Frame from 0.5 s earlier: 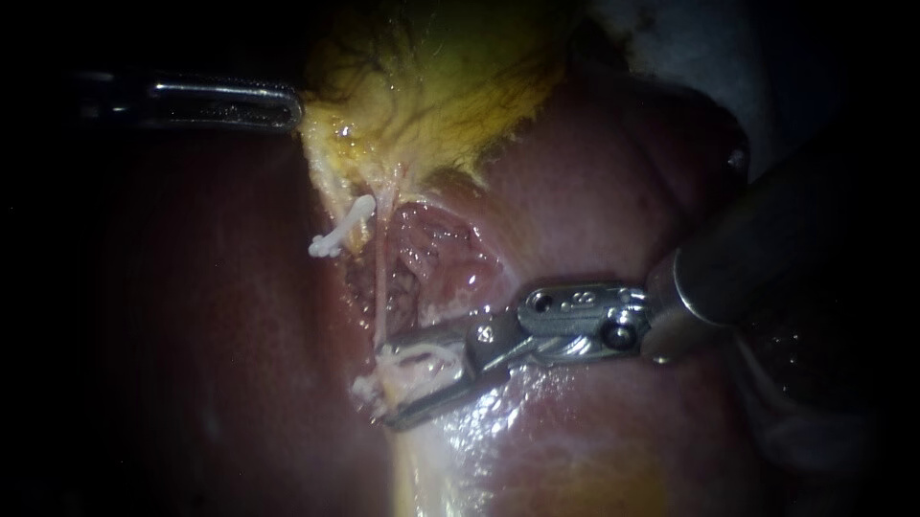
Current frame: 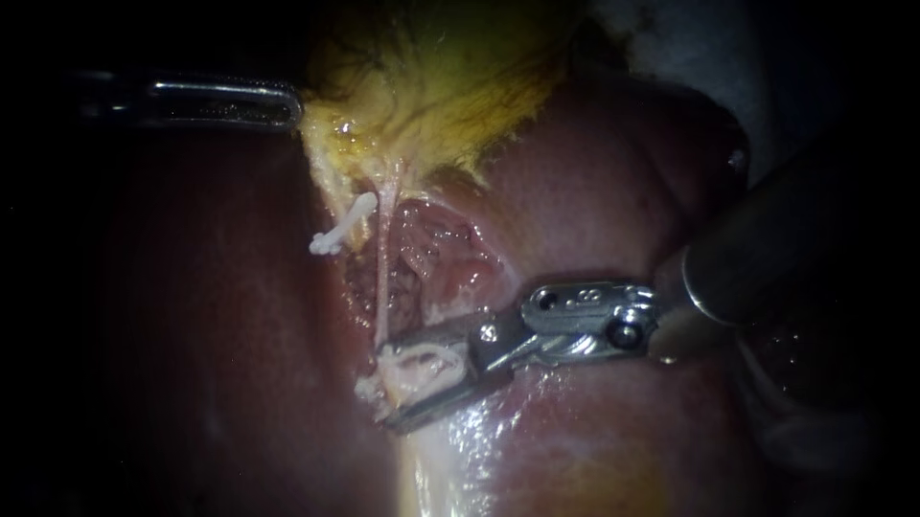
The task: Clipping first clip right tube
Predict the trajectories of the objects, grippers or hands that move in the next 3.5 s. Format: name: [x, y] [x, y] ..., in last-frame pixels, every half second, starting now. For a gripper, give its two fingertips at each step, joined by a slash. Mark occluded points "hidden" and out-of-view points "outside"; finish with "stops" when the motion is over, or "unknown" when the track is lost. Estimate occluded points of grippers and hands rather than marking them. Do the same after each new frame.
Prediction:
white surgical clip: [424, 373] [448, 363] [471, 352] [464, 342] [444, 340] [428, 349] [417, 364] [407, 379]
thin pink tissue tube: [384, 297] [398, 297] [413, 296] stops
right gripper: [381, 350]/[391, 427] [403, 339]/[416, 416] [425, 327]/[441, 406] [421, 320]/[436, 391] [402, 322]/[417, 387] [387, 337]/[400, 392] [375, 361]/[387, 402] [364, 385]/[373, 411]

